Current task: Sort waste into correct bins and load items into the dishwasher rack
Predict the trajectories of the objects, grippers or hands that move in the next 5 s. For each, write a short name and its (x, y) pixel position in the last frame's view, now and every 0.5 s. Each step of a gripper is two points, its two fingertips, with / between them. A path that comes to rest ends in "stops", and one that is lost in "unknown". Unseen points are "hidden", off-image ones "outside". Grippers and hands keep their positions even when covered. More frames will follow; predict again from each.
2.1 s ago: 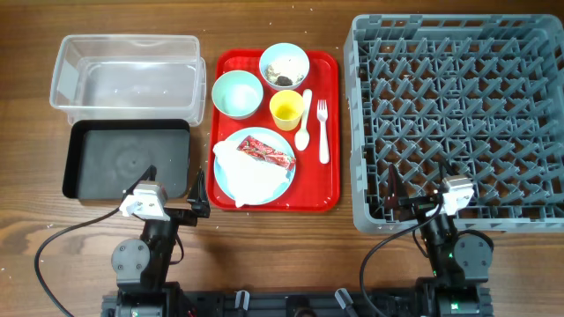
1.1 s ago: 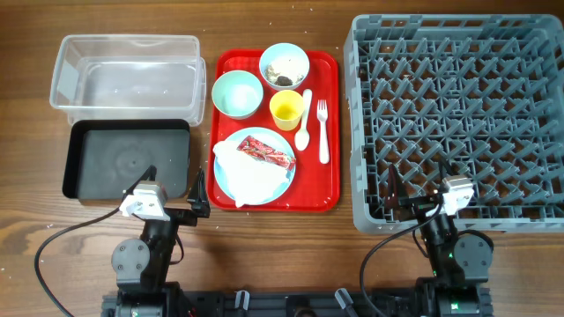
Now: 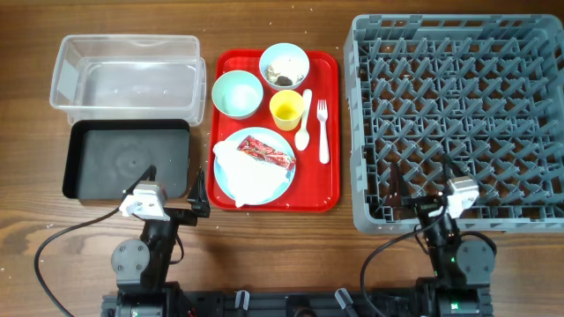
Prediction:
red wrapper: (266, 152) (266, 152) (266, 152) (268, 157) (247, 123) (161, 56) (156, 67) stops
white napkin: (249, 174) (249, 174) (249, 174) (253, 176) (228, 144) (162, 84) (157, 89) stops
yellow cup: (286, 109) (286, 109) (286, 109) (286, 109) (286, 109) (286, 109) (286, 109) (290, 103) (300, 87) (334, 95) (368, 119)
robot's left gripper: (155, 166)/(200, 169) (147, 136)/(196, 141) (239, 135)/(278, 141) (242, 163)/(257, 156) (222, 116)/(222, 116) (138, 56)/(148, 47) (223, 73)/(252, 71) (281, 105)/(281, 105) (293, 95)/(293, 95) (312, 109)/(312, 108) (277, 98)/(292, 91)
robot's right gripper: (391, 162)/(433, 155) (398, 142)/(446, 129) (374, 119)/(415, 115) (362, 127)/(397, 126) (362, 127)/(397, 127) (362, 127)/(396, 127) (362, 123)/(396, 126) (362, 123)/(396, 127) (338, 105)/(348, 92) (313, 114)/(314, 101) (370, 117)/(385, 128)

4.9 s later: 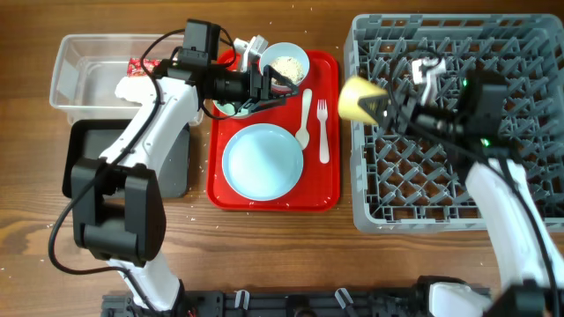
yellow cup: (361, 100) (394, 193) (389, 203) stops
light blue bowl: (284, 67) (284, 67) (284, 67) (284, 67) (284, 67) (284, 68) (254, 79) (179, 101) (146, 144) (123, 145) (125, 138)
rice and food scraps: (284, 72) (284, 72) (284, 72) (284, 72) (284, 72) hidden hidden (159, 108) (133, 151) (126, 172) (125, 173)
robot's left gripper: (288, 100)/(299, 92) (251, 98)/(271, 92) (248, 100)/(269, 94) (222, 101)/(246, 94) (242, 66)/(268, 67) (302, 75)/(319, 85) (308, 84)/(308, 84) (223, 89)/(223, 89) (159, 131)/(159, 131) (118, 125)/(118, 124) (112, 122)/(111, 122)
robot's right gripper: (359, 101)/(368, 110) (384, 185)/(412, 201) (373, 178)/(407, 195) (319, 112)/(348, 120) (359, 92)/(388, 107) (376, 108)/(409, 124) stops

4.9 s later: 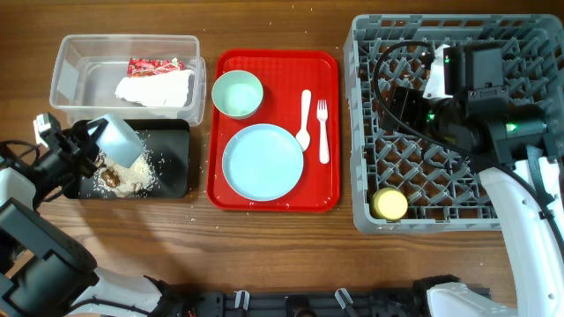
light blue bowl: (117, 140) (157, 128) (256, 46) (276, 75) (287, 86) (288, 79) (289, 84) (346, 68) (418, 48) (410, 50) (410, 50)
robot's left gripper: (107, 122)/(107, 122) (154, 106)/(154, 106) (271, 33)/(271, 33) (317, 91)/(317, 91) (274, 87)/(291, 91) (193, 77)/(215, 69) (140, 96)/(178, 72) stops
robot's right gripper: (377, 109)/(412, 123) (376, 112)/(413, 126) (376, 112)/(414, 125) (376, 111)/(414, 125) (366, 87)/(400, 100) (294, 72)/(313, 80) (308, 91)/(309, 91) (423, 33)/(425, 33) (420, 12)/(423, 12) (419, 63)/(443, 85) (421, 65)/(433, 77)

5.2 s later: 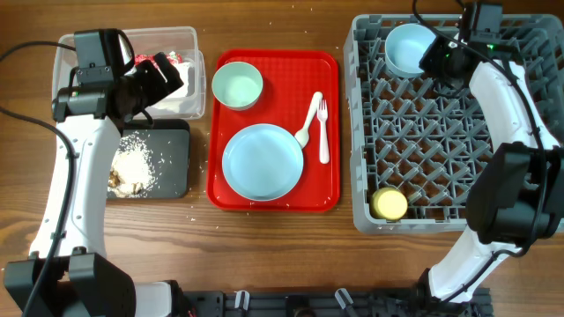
light blue bowl: (410, 50) (431, 33) (419, 24) (400, 43) (383, 59) (378, 63) (377, 64) hidden (377, 64) stops
mint green bowl: (237, 85) (237, 85) (237, 85) (237, 85) (237, 85) (240, 89) (265, 79) (350, 68) (407, 94) (418, 99) (419, 99)
robot's right gripper: (423, 59)/(433, 68) (458, 35)/(458, 36) (429, 24)/(429, 24) (402, 35)/(410, 32) (343, 52)/(376, 42) (248, 78)/(269, 86) (276, 98)/(276, 98) (466, 82)/(467, 82) (430, 98)/(430, 98) (433, 99)/(434, 99) (436, 100)/(436, 100)

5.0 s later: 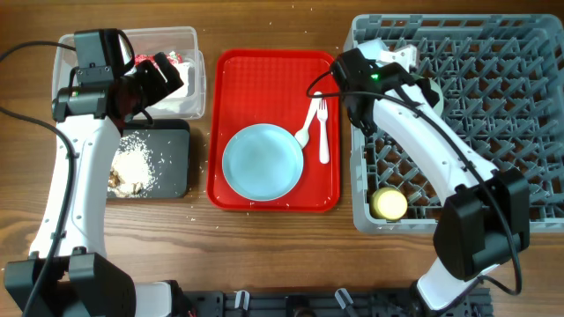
mint green bowl: (420, 99) (405, 107) hidden hidden (382, 128) (382, 128) (382, 128) (382, 128) (382, 128) hidden hidden
light blue plate: (263, 162) (263, 162) (263, 162) (263, 162) (261, 162) (298, 134) (452, 32) (426, 71) (432, 72) stops
robot's right gripper: (436, 99)/(436, 99) (428, 108)/(428, 108) (381, 128)/(415, 113) (274, 101)/(307, 103) (296, 173)/(310, 177) (304, 143)/(304, 143) (515, 47)/(515, 47) (421, 63)/(461, 68) (335, 44)/(370, 56) (295, 136)/(318, 147) (295, 140)/(296, 140)

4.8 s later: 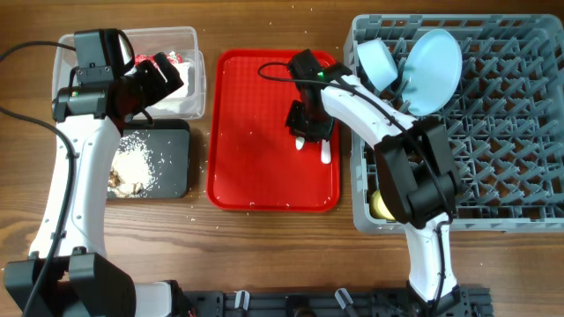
white plastic spoon: (308, 122) hidden (412, 144) (406, 137) hidden hidden hidden hidden (405, 136) stops
white plastic fork: (325, 131) (325, 131) (325, 131) (325, 131) (325, 131) (324, 122) (339, 125) (376, 152) (414, 179) stops
robot's right gripper: (297, 139)/(304, 142) (350, 115)/(352, 114) (405, 162)/(449, 159) (305, 52)/(336, 58) (308, 120)/(329, 125) (320, 132)/(322, 132) (385, 95)/(388, 95) (429, 143)/(460, 148) (414, 103)/(460, 128) (380, 122)/(423, 117) (371, 173)/(410, 161)

